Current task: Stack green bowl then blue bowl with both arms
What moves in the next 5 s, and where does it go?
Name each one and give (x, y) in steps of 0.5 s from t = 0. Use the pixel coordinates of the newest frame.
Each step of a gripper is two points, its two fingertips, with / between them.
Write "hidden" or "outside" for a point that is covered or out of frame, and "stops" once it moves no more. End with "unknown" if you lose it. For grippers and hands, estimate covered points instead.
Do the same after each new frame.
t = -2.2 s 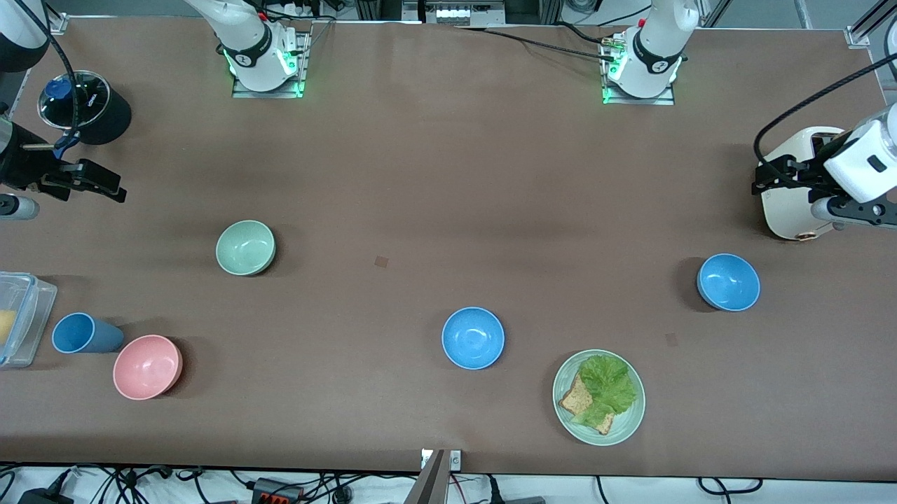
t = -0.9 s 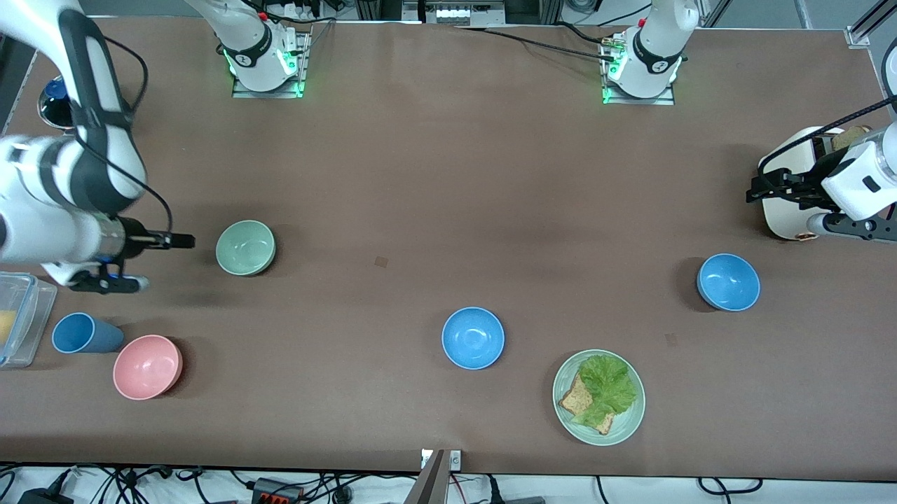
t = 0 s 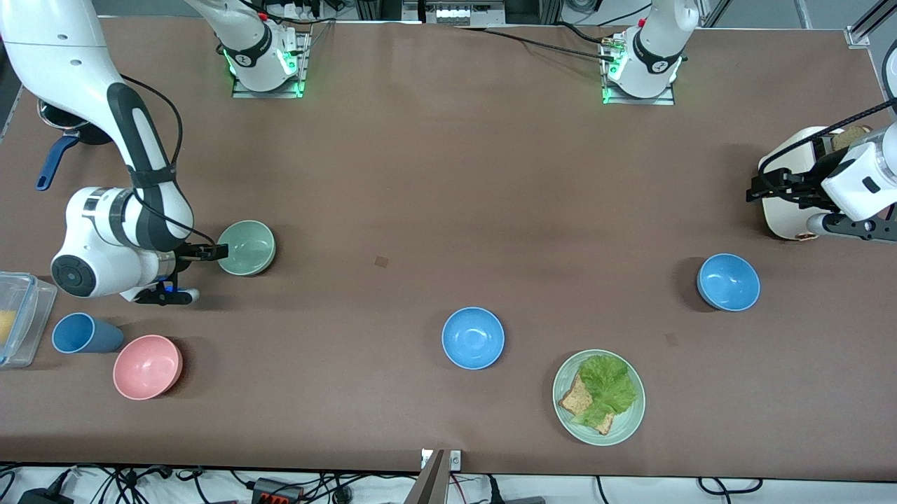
green bowl: (245, 248) (245, 248) (304, 239) (362, 231) (399, 226) (432, 221) stops
blue bowl: (727, 281) (727, 281) (727, 281) (727, 281) (727, 281) (727, 281) (727, 281) (727, 281) (726, 281) (714, 274) (707, 266)
robot's left gripper: (749, 197)/(797, 204) (750, 197)/(799, 204) (750, 197)/(799, 204) (747, 202)/(794, 210) (761, 244)/(802, 257) (742, 268)/(780, 277) (740, 274)/(776, 279) (736, 274)/(766, 278) (741, 275)/(751, 276) (740, 279)/(742, 279) (731, 273)/(733, 273)
robot's right gripper: (190, 246)/(224, 247) (208, 246)/(222, 246) (238, 245)/(239, 244) (330, 236)/(332, 236) (391, 220)/(392, 220) (407, 220)/(408, 220) (395, 234)/(419, 233) (255, 263)/(297, 269) (172, 255)/(215, 264) (87, 247)/(135, 252) (40, 229)/(93, 231)

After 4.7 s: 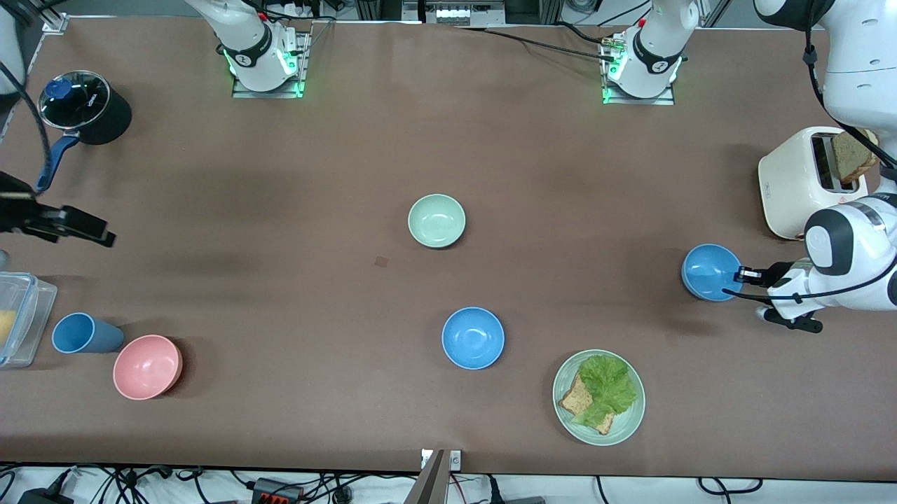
blue bowl: (711, 272) (697, 264) (626, 257) (555, 251) (497, 243) (474, 231) (451, 219) (437, 213) stops
robot's left gripper: (736, 278)/(738, 278) (727, 270)/(728, 271) (679, 255)/(681, 255) (597, 245)/(599, 244) (507, 227)/(509, 226) (472, 205)/(474, 204) (461, 200)/(462, 199) (453, 194)/(455, 193) (456, 198)/(458, 197) (457, 206)/(465, 199) (485, 221)/(495, 212)
robot's right gripper: (61, 237)/(111, 241) (36, 220)/(90, 223) (52, 206)/(105, 208) (60, 195)/(112, 197) (57, 197)/(110, 199) (59, 197)/(112, 199) stops

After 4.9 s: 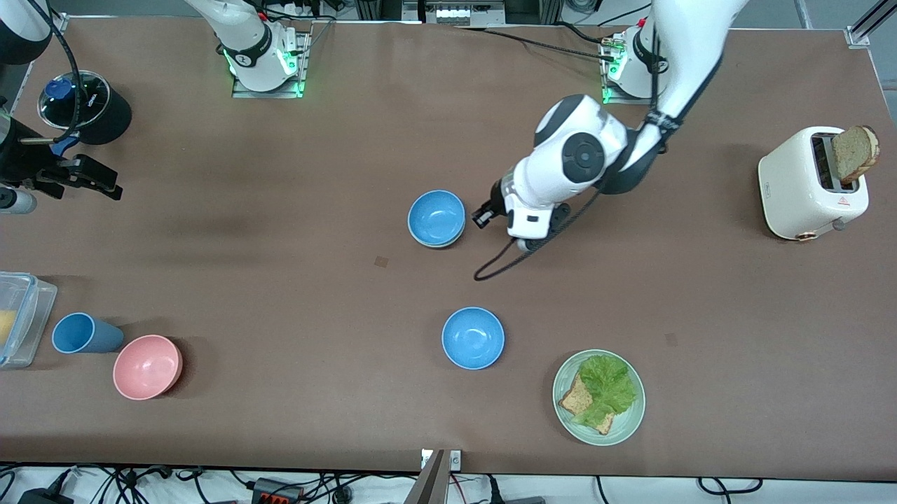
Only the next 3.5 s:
robot's left gripper: (476, 217)/(486, 208) (534, 239)/(548, 231) (605, 252)/(623, 250) (666, 264)/(685, 267) (704, 254)/(725, 257) (732, 209)/(766, 213) (730, 201)/(783, 208) (724, 196)/(774, 203)

